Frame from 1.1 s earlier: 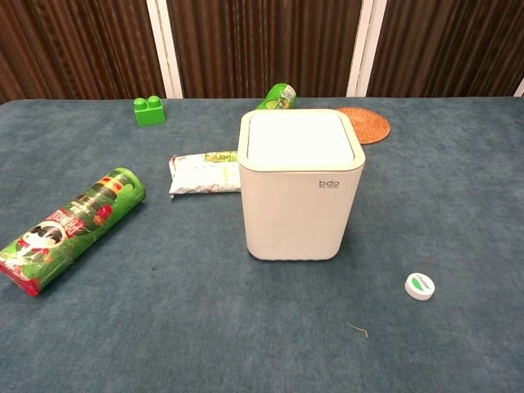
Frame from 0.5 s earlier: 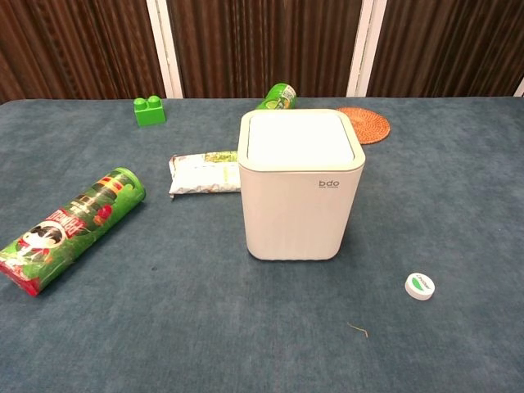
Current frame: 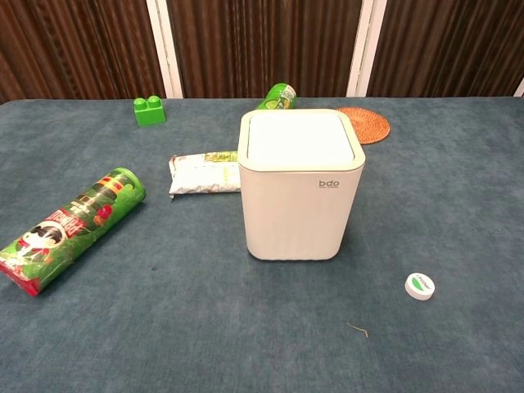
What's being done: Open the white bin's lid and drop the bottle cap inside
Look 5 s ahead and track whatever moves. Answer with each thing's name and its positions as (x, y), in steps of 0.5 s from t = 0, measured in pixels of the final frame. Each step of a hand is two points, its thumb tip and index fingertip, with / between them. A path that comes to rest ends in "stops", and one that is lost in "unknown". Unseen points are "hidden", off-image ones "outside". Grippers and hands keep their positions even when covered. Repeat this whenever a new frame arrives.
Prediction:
white bin lid: (300, 138) (300, 138) (300, 138) (300, 138) (298, 138) (300, 115) (296, 92) stops
black and silver robot hand: outside outside (490, 147)/(423, 111) (396, 169)/(346, 147) (358, 170)/(316, 152) (384, 133)/(338, 106) (522, 170)/(465, 143) (522, 249)/(486, 207) (506, 299)/(459, 252) (473, 305)/(436, 264) (456, 306)/(425, 270)

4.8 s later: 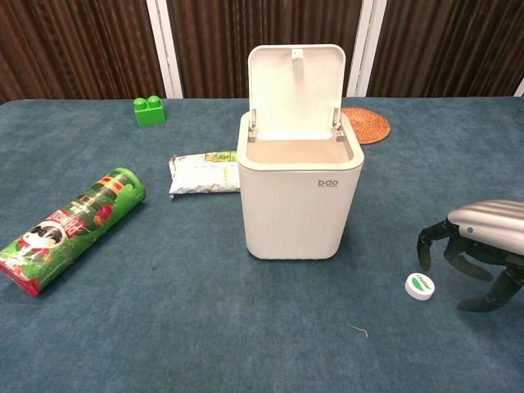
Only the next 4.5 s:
white and green bottle cap: (419, 287) (419, 287) (419, 287) (427, 291) (438, 248) (421, 148) (342, 106) hidden hidden hidden
black and silver robot hand: (459, 306)/(426, 269) (452, 306)/(424, 273) (444, 305)/(415, 271) (437, 306)/(419, 277) (443, 264)/(431, 232) (425, 167)/(416, 128) (353, 120)/(341, 80) (389, 108)/(362, 39) outside outside

